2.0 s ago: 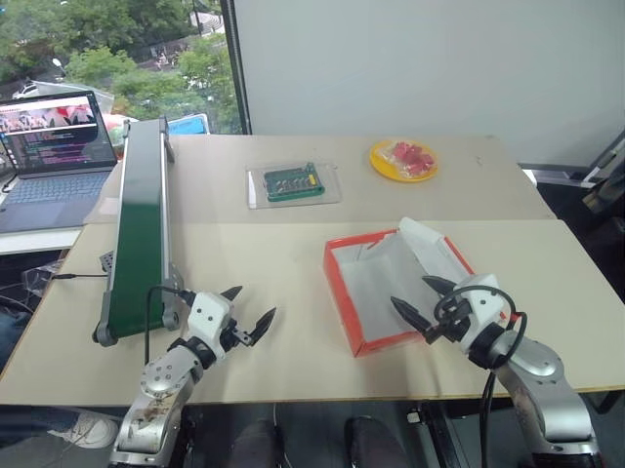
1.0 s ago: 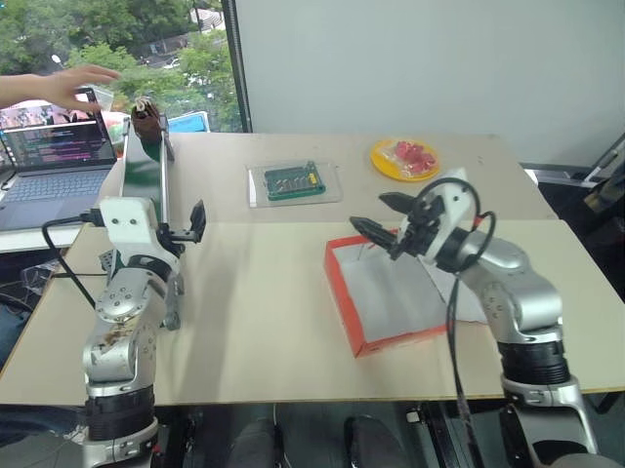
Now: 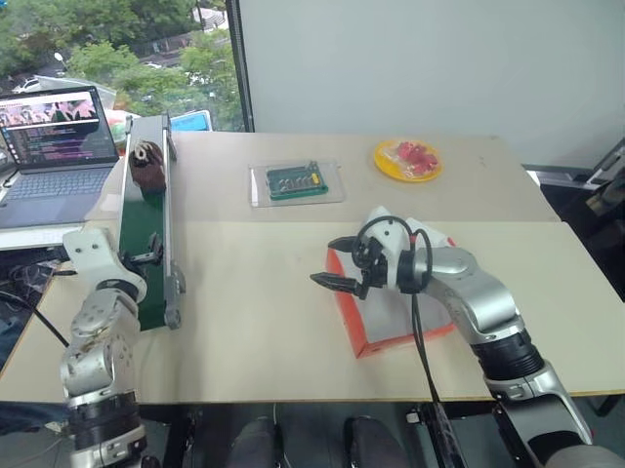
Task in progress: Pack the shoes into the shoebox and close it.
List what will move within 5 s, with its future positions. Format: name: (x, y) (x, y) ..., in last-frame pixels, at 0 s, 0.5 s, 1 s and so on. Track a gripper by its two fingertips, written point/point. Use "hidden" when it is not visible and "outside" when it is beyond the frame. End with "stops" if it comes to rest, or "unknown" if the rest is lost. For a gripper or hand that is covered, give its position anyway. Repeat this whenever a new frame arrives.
brown shoe with white laces: (147, 167) (146, 195) (144, 229) (244, 168) (315, 125) (325, 120) (327, 123) (333, 126) (340, 130) (355, 117) (390, 208)
left gripper: (106, 234)/(155, 233) (107, 237)/(156, 238) (129, 244)/(166, 246) (225, 185)/(260, 192) (290, 143)/(326, 154) (298, 140)/(335, 151) (299, 142)/(336, 153) (305, 146)/(341, 157) (311, 149)/(347, 161) (297, 126)/(335, 155) (230, 155)/(269, 178)
right gripper: (327, 245)/(310, 276) (331, 239)/(312, 271) (340, 229)/(320, 260) (333, 157)/(323, 165) (343, 101)/(338, 92) (356, 105)/(353, 97) (350, 102)/(345, 94) (356, 108)/(352, 100) (362, 113)/(359, 106) (381, 108)/(377, 100) (402, 181)/(399, 189)

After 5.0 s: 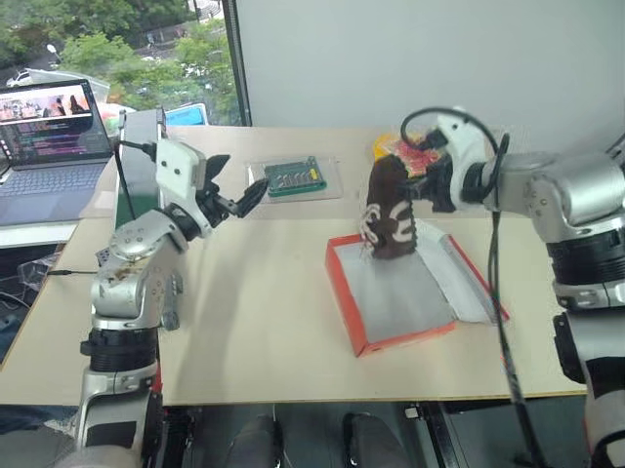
brown shoe with white laces: (390, 208) (408, 275) (413, 292) (406, 295) stops
brown shoe with white laces: hidden hidden hidden hidden hidden hidden hidden (127, 125) (129, 147) (127, 172) (123, 204)
left gripper: (230, 155)/(269, 178) (230, 181)/(270, 201) (219, 184)/(260, 202) (197, 196)/(241, 210) (156, 216)/(205, 220) (125, 260)/(174, 261) (113, 256)/(162, 255) (117, 254)/(165, 254) (112, 253)/(160, 253) (91, 243)/(141, 242) (70, 212)/(121, 211)
right gripper: (402, 181)/(399, 189) (411, 246)/(408, 254) (416, 256)/(411, 269) (400, 244)/(378, 260) (372, 205)/(348, 228) (344, 221)/(323, 240) (337, 232)/(315, 252) (331, 238)/(309, 258) (323, 241)/(301, 263) (318, 239)/(297, 264) (319, 227)/(296, 253)

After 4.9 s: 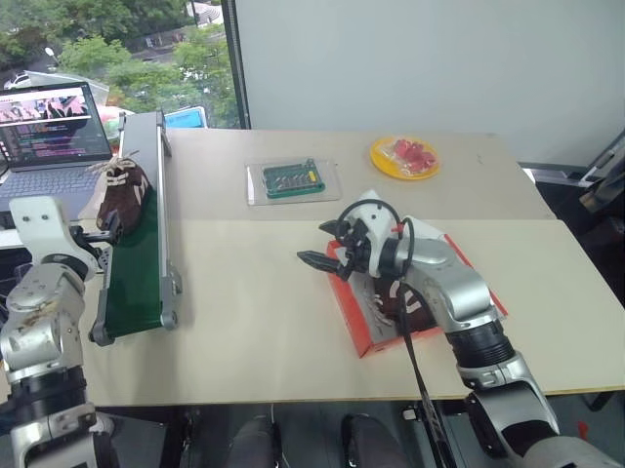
brown shoe with white laces: (123, 197) (121, 230) (129, 224) (195, 161) (313, 151) (346, 160) (355, 158) (353, 153) (410, 169) (400, 213) (390, 258)
left gripper: (62, 211)/(115, 210) (98, 216)/(143, 214) (107, 222)/(140, 220) (172, 159)/(202, 159) (296, 148)/(321, 152) (331, 156)/(354, 162) (338, 153)/(362, 159) (333, 141)/(365, 143) (225, 168)/(259, 172) (230, 175)/(264, 180) (236, 182)/(270, 189)
right gripper: (318, 227)/(296, 254) (322, 225)/(299, 252) (326, 223)/(303, 251) (334, 187)/(311, 199) (351, 135)/(347, 127) (360, 132)/(356, 125) (369, 136)/(366, 129) (372, 135)/(368, 128) (420, 140)/(416, 145) (402, 184)/(398, 189) (384, 227)/(380, 233)

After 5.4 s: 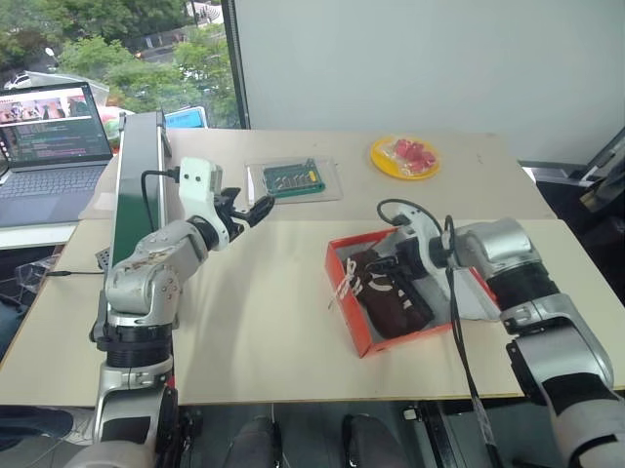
brown shoe with white laces: (402, 294) (405, 295) (407, 295) (412, 292) (415, 291) (415, 291) (412, 290) (416, 287) hidden hidden hidden
brown shoe with white laces: (382, 293) (379, 298) (376, 302) (391, 296) (399, 294) (398, 294) (395, 293) (399, 292) hidden hidden hidden
red shoebox with hinged lid: (394, 292) (396, 293) (398, 294) (403, 290) (406, 289) (405, 289) (402, 288) (407, 286) stops
left gripper: (240, 188)/(274, 196) (241, 191)/(276, 200) (242, 193)/(277, 202) (257, 193)/(290, 204) (308, 228)/(329, 254) (326, 241)/(338, 274) (325, 242)/(333, 277) (308, 245)/(319, 277) (305, 246)/(316, 279) (293, 251)/(309, 282) (283, 256)/(303, 285)
right gripper: (369, 261)/(365, 268) (369, 263)/(363, 273) (370, 264)/(362, 277) (399, 236)/(377, 252) (427, 247)/(414, 255) (449, 309)/(442, 312) (463, 345)/(458, 345) (532, 284)/(527, 285) (460, 260)/(456, 259) (410, 273)/(405, 273) (388, 286)/(383, 291)

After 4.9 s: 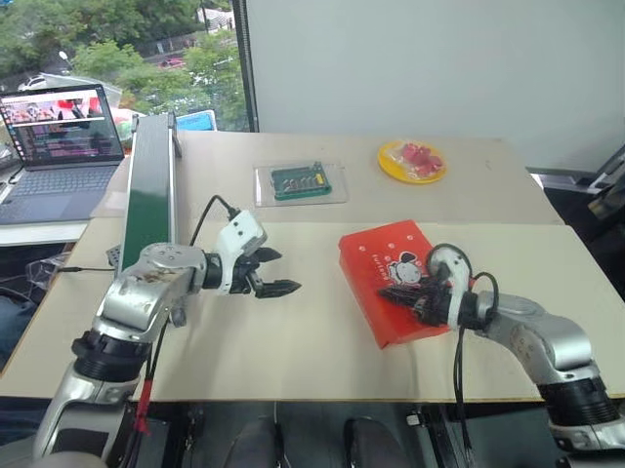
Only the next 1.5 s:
left gripper: (282, 255)/(302, 285) (302, 247)/(323, 278) (314, 244)/(337, 273) (292, 267)/(319, 287)
right gripper: (382, 288)/(377, 292) (438, 254)/(416, 271) (525, 272)/(487, 284) (513, 292)/(476, 302)

